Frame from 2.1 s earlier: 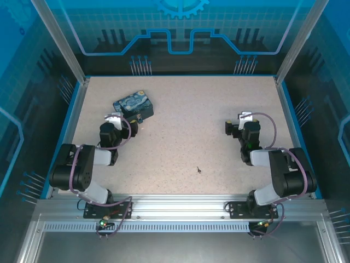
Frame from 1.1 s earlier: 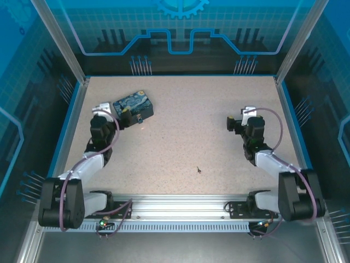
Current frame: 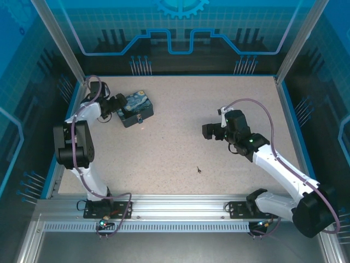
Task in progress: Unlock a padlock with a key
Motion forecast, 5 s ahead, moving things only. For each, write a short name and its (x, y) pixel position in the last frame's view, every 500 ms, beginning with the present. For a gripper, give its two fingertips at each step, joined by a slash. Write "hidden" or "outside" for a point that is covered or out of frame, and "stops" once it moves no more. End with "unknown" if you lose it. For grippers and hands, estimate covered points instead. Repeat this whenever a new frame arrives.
blue Starry Night box: (133, 109) (133, 109) (146, 111) (159, 119) (171, 128) (181, 136) stops
small padlock: (140, 120) (140, 120) (151, 123) (159, 131) (167, 140) (173, 147) stops
robot's left gripper: (109, 110)/(123, 102) (115, 112)/(126, 105) (126, 111)/(135, 107) (148, 116)/(157, 116) (162, 118)/(169, 121) (169, 121)/(176, 126) (161, 100)/(175, 107) (146, 106)/(162, 110) (138, 106)/(155, 110) stops
robot's right gripper: (206, 125)/(226, 124) (204, 126)/(224, 124) (203, 124)/(223, 123) (202, 125)/(222, 123) (202, 125)/(222, 123) (202, 125)/(222, 123) (201, 134)/(219, 134) (196, 161)/(206, 161) (198, 169)/(202, 169) stops

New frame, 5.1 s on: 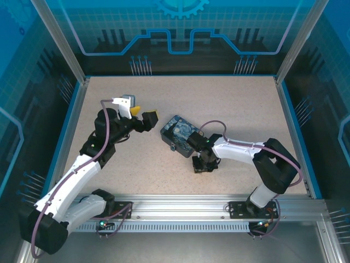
small metal key: (199, 170) hidden hidden hidden hidden hidden (182, 116) (184, 115) (186, 112) (186, 113) hidden
robot's left gripper: (138, 106)/(155, 110) (138, 106)/(155, 110) (138, 106)/(155, 110) (153, 109)/(164, 111) (174, 110)/(183, 113) (177, 110)/(183, 112) (180, 110)/(181, 110) (181, 107)/(181, 107) (185, 103)/(185, 103) stops
robot's right gripper: (198, 170)/(203, 170) (199, 171)/(200, 171) (197, 163)/(198, 163) (190, 131)/(190, 131) (185, 116)/(186, 116) (185, 116)/(185, 116) (184, 116)/(184, 116) (193, 116)/(201, 113) (194, 122)/(196, 114) (187, 115)/(188, 111) (186, 112)/(186, 111)

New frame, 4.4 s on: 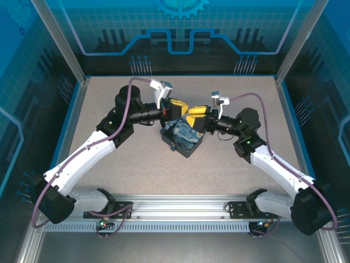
blue Starry Night box: (181, 136) (181, 136) (181, 136) (181, 136) (181, 136) (181, 136) (181, 136) (181, 135) (182, 134) (183, 133) (187, 131)
robot's left gripper: (186, 105)/(186, 105) (186, 105)/(186, 105) (186, 105)/(186, 105) (170, 96)/(178, 103) (155, 129)/(166, 133) (163, 142)/(175, 148) (164, 144)/(174, 152) (167, 143)/(176, 150) (170, 142)/(176, 147) (172, 141)/(176, 144) (175, 138)/(180, 142)
robot's right gripper: (188, 115)/(189, 110) (186, 113)/(186, 111) (186, 111)/(186, 111) (190, 114)/(190, 114) (188, 130)/(188, 130) (188, 135)/(188, 135) (187, 133)/(187, 134) (188, 134)/(188, 134) (188, 134)/(188, 134) (190, 131)/(190, 131) (200, 139)/(200, 139)

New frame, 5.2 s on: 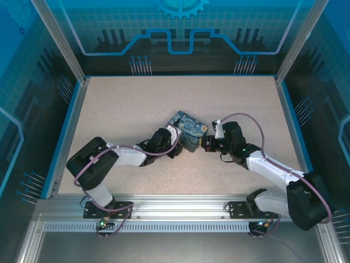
robot's left gripper: (174, 140)/(181, 144) (174, 139)/(182, 145) (174, 137)/(183, 145) (174, 137)/(183, 145) (176, 138)/(181, 143) (177, 140)/(180, 142) (178, 139)/(181, 141) (179, 139)/(182, 140) (181, 143)/(184, 143) (184, 142)/(186, 141) (187, 139)/(189, 138)
robot's right gripper: (201, 140)/(201, 140) (194, 133)/(194, 133) (188, 130)/(188, 130) (188, 129)/(188, 129) (187, 129)/(188, 129) (188, 130)/(188, 130) (190, 130)/(190, 130) (199, 137)/(199, 137) (199, 153)/(199, 153) (193, 154)/(193, 154) (193, 149)/(194, 149)

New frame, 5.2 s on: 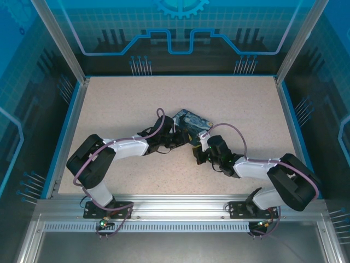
robot's right gripper: (194, 148)/(194, 148) (195, 145)/(195, 145) (194, 144)/(194, 144) (194, 143)/(194, 143) (194, 141)/(194, 141) (192, 139)/(192, 139) (192, 137)/(192, 137) stops

